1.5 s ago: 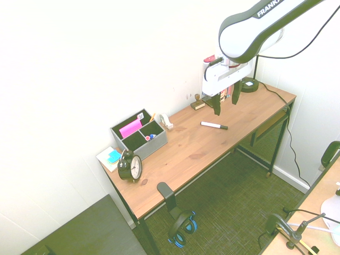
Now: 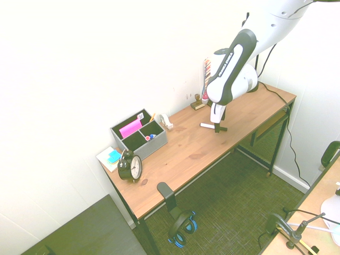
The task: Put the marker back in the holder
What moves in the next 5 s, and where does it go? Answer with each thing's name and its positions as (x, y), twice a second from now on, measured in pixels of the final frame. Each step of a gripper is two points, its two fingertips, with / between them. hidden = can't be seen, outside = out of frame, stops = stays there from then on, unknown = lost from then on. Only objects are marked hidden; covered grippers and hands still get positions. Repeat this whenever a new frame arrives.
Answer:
white marker with black cap: (214, 127) (214, 127) (214, 125) (212, 122) (196, 117) (159, 126) (142, 137) (140, 138) (140, 136) (137, 147) (137, 148)
robot gripper: (217, 132)/(223, 120) (218, 131)/(221, 124) (217, 128)/(220, 125) (215, 126)/(217, 123) (198, 120)/(202, 117) (157, 128)/(164, 128) (140, 138)/(145, 138) (138, 138)/(143, 138) (138, 137)/(143, 137) (136, 135)/(147, 135) (158, 126)/(175, 122)

